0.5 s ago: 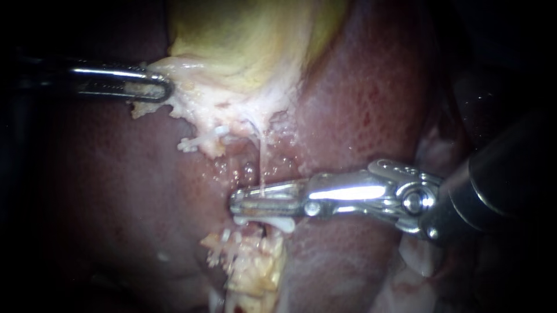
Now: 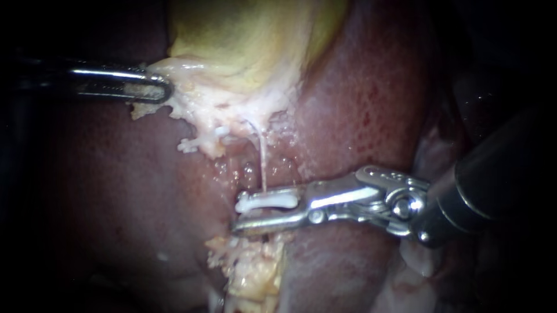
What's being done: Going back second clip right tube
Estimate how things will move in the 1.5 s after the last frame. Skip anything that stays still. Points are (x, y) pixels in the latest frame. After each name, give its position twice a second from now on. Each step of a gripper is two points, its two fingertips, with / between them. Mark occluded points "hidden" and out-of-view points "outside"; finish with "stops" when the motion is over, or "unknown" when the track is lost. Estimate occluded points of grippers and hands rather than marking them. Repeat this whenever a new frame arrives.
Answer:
white surgical clip: (266, 202) (265, 193) (264, 184) (262, 185)
right gripper: (238, 197)/(233, 229) (243, 184)/(242, 219) (247, 172)/(251, 209) (297, 162)/(298, 212)

